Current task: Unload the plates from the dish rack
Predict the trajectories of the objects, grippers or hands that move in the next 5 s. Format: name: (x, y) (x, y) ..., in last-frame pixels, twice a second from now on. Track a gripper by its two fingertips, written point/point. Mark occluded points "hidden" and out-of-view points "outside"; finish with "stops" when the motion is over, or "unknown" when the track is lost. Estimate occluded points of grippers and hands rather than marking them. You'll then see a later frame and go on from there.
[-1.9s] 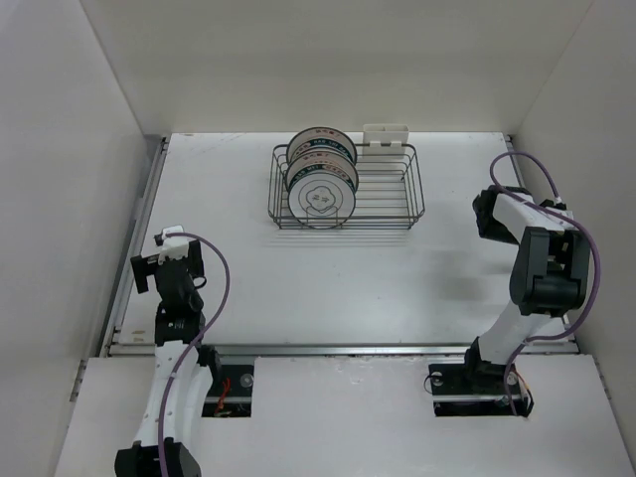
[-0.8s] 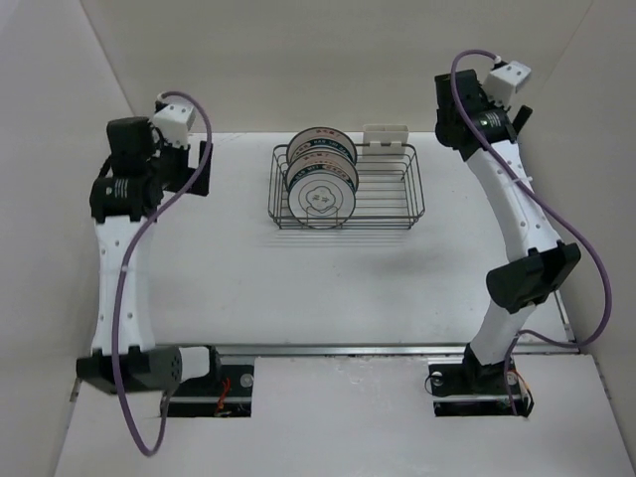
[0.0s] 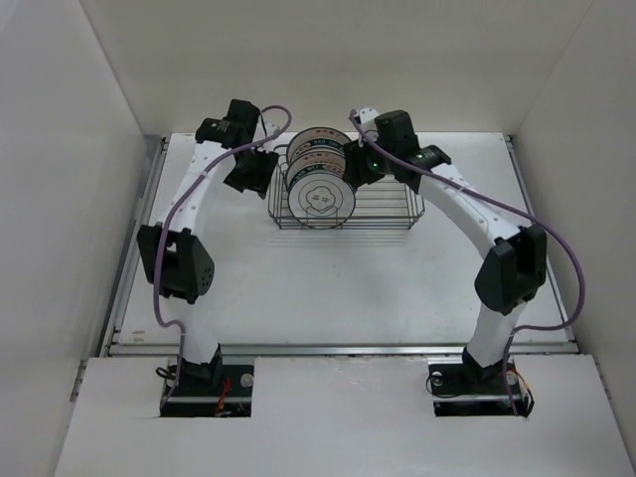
wire dish rack: (346, 185) (346, 185) (345, 189) (345, 190) (348, 185) (353, 179) stops
white plate with thin dark lines: (322, 200) (322, 200) (311, 193) (327, 151) (330, 214) (321, 267) (317, 271) stops
green-rimmed plate: (322, 192) (322, 192) (322, 193) (321, 194) (324, 190) (329, 185) (330, 184) stops
robot's left gripper: (246, 191)/(264, 196) (262, 191)/(273, 193) (271, 200)/(273, 201) (272, 200)/(274, 200) (274, 199)/(275, 198) (285, 195)/(286, 194) (284, 195)/(285, 195) (256, 170)/(280, 169) (309, 153)/(324, 164) (306, 165)/(319, 176) (311, 176)/(313, 178)
robot's right gripper: (344, 178)/(357, 171) (337, 182)/(348, 176) (337, 184)/(338, 183) (351, 151)/(352, 151) (364, 195)/(365, 195) (348, 260)/(348, 260) (344, 269)/(345, 269) (336, 269)/(358, 267) (378, 175)/(409, 176) (458, 147)/(487, 163) (437, 179)/(461, 193)

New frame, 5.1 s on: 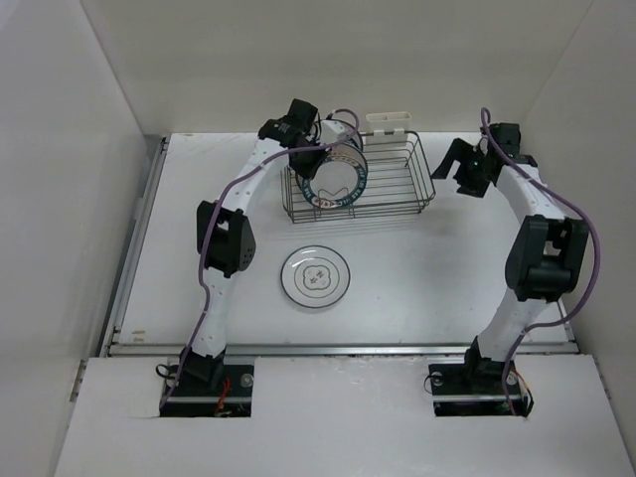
wire dish rack: (357, 175) (357, 175) (357, 175) (354, 176) (354, 176) (350, 177) (347, 180) stops
white plate with thin dark lines: (315, 275) (315, 275) (315, 275) (319, 291) (320, 296) hidden hidden hidden hidden hidden hidden
green-rimmed plate: (334, 181) (332, 150) (335, 210) (313, 274) (317, 291) (321, 298) stops
orange sunburst plate: (332, 172) (332, 172) (332, 172) (331, 172) (331, 172) (328, 173) (324, 175) (324, 175) (322, 173) (318, 167) (336, 119)
robot's left gripper: (311, 175)/(313, 177) (308, 152)/(310, 153) (308, 206)/(310, 207) (286, 275)/(287, 275) (290, 274)/(296, 278) (285, 252)/(306, 269) (261, 190)/(292, 204) (282, 155)/(310, 171) (246, 163)/(278, 163) (272, 194)/(274, 194) (273, 195)/(275, 194)
robot's right gripper: (432, 177)/(457, 190) (415, 184)/(435, 194) (413, 187)/(433, 197) (410, 189)/(427, 196) (411, 190)/(427, 197) (417, 196)/(424, 199) (402, 197)/(423, 208) (400, 165)/(430, 168) (337, 170)/(360, 163) (351, 169)/(351, 168) (367, 134)/(368, 133)

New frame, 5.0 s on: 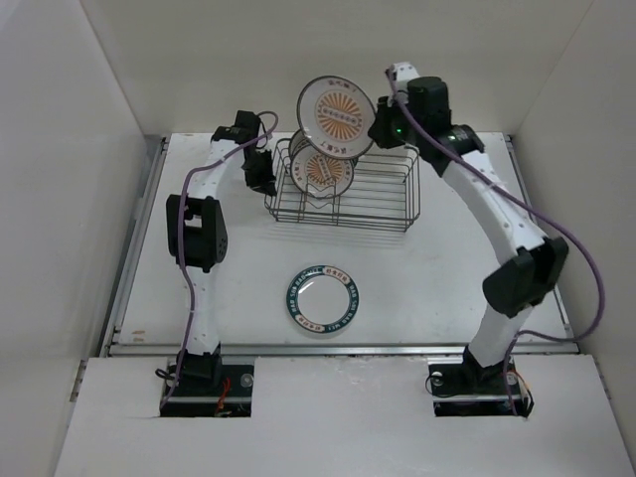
orange sunburst plate: (337, 117) (375, 239) (411, 267) stops
orange sunburst plate: (322, 171) (322, 167) (321, 164) (320, 165) (319, 165) (319, 165) (319, 165) (320, 164) (322, 163) (326, 158) (323, 194)
robot's left gripper: (273, 195)/(275, 194) (278, 195)/(280, 194) (278, 193)/(281, 192) (276, 195)/(278, 194) (270, 195)/(281, 193) (291, 147)/(307, 156) (295, 148)/(308, 156) (295, 149)/(307, 157) (296, 157)/(299, 159) (302, 138)/(304, 139) (297, 164)/(299, 165)
robot's right gripper: (371, 131)/(372, 131) (404, 257)/(405, 257) (429, 289)/(429, 290) (430, 290)/(434, 297) (442, 265)/(458, 292) (426, 213)/(454, 231) (412, 210)/(442, 221) (410, 211)/(440, 221) (411, 212)/(441, 222) (407, 213)/(438, 223) (405, 214)/(435, 223)

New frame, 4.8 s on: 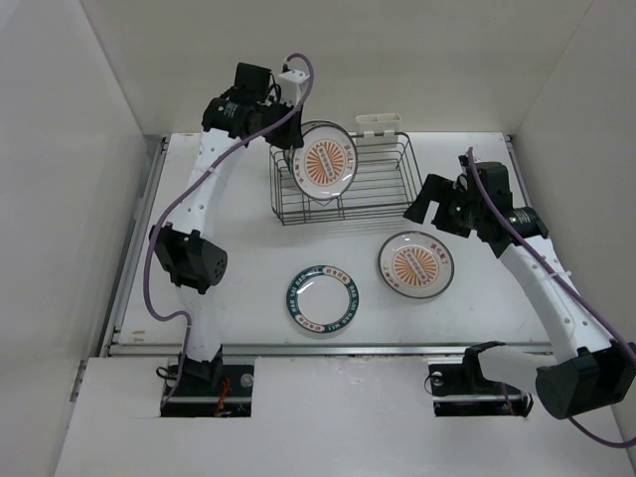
wire dish rack: (347, 177) (347, 177) (347, 177) (347, 177) (347, 177) (347, 177) (345, 177) (336, 184) (338, 187) (340, 180) (341, 173)
orange sunburst plate: (325, 161) (319, 253) (316, 299) stops
green-rimmed plate: (319, 160) (319, 160) (319, 160) (319, 160) (319, 160) (319, 160) (318, 159) (310, 154) (321, 112) (323, 167) (322, 255)
robot's left gripper: (301, 143)/(303, 143) (310, 223)/(311, 224) (313, 266)/(315, 272) (303, 232)/(322, 251) (237, 167)/(274, 173) (262, 191)/(277, 192) (267, 189)/(277, 190) (265, 181)/(268, 182) (269, 188)/(272, 188) (270, 188)/(273, 187) (276, 187)/(278, 186)
robot's right gripper: (406, 214)/(436, 223) (404, 213)/(434, 221) (404, 219)/(434, 226) (400, 205)/(430, 212) (362, 123)/(390, 123) (326, 140)/(345, 133) (326, 152)/(343, 145) (331, 148)/(331, 148) (348, 112)/(348, 112) (354, 157)/(355, 157) (351, 256)/(351, 256)

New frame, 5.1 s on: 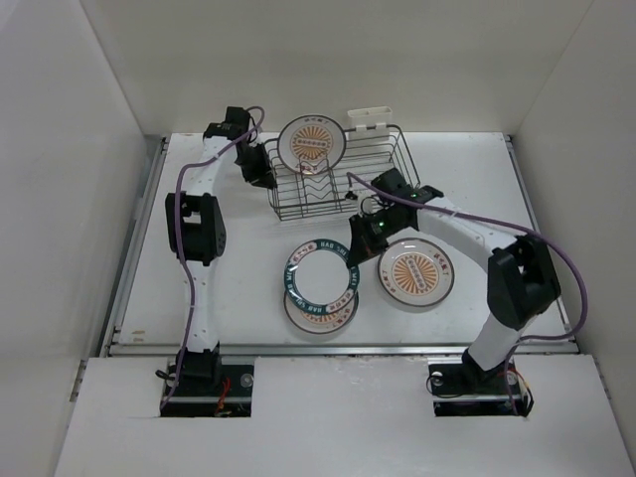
wire dish rack: (341, 172) (341, 172) (343, 169) (343, 169) (343, 169) (343, 169) (342, 173) (344, 180) (334, 174) (327, 165) (327, 163)
green-rimmed plate: (322, 276) (323, 294) stops
orange sunburst plate: (311, 145) (311, 145) (315, 141) (316, 140) (316, 140) (313, 140) (309, 138) (324, 88) (369, 135) (407, 228) (422, 255)
robot's left gripper: (274, 187)/(276, 186) (272, 189)/(274, 189) (272, 183)/(275, 183) (273, 182)/(276, 182) (273, 182)/(276, 182) (273, 182)/(277, 182) (273, 182)/(276, 182) (275, 183)/(278, 183) (260, 180)/(262, 179) stops
robot's right gripper: (348, 265)/(348, 265) (340, 283)/(353, 280) (340, 265)/(357, 259) (328, 134)/(356, 126) (329, 136)/(356, 129) (335, 128)/(340, 126) (337, 129)/(338, 129) (357, 81)/(358, 81) (415, 137)/(416, 137) (449, 246)/(450, 247) (451, 269)/(451, 270)

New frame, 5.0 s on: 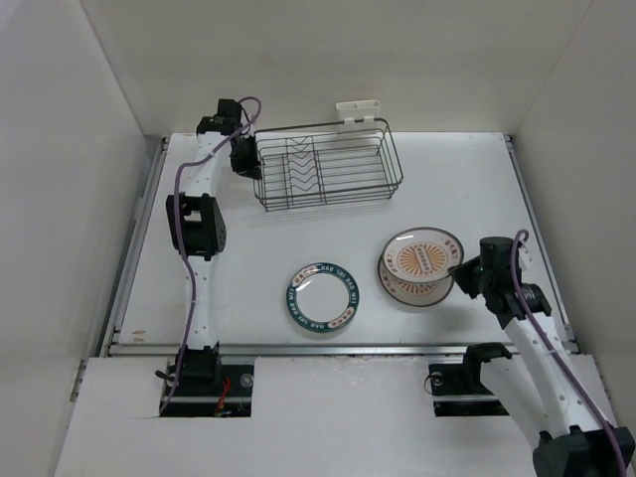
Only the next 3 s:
wire dish rack: (327, 163) (339, 167) stops
orange sunburst plate: (422, 255) (422, 266) (417, 269) stops
robot's left gripper: (261, 178)/(262, 178) (275, 177)/(277, 177) (274, 176)/(280, 176) (255, 158)/(288, 162) (98, 131)/(147, 121) (103, 183)/(151, 175) (98, 205)/(149, 194)
robot's right gripper: (451, 269)/(451, 270) (445, 279)/(449, 287) (444, 278)/(456, 299) (467, 219)/(491, 249) (490, 199)/(524, 225) (501, 205)/(539, 229) (500, 222)/(538, 243)

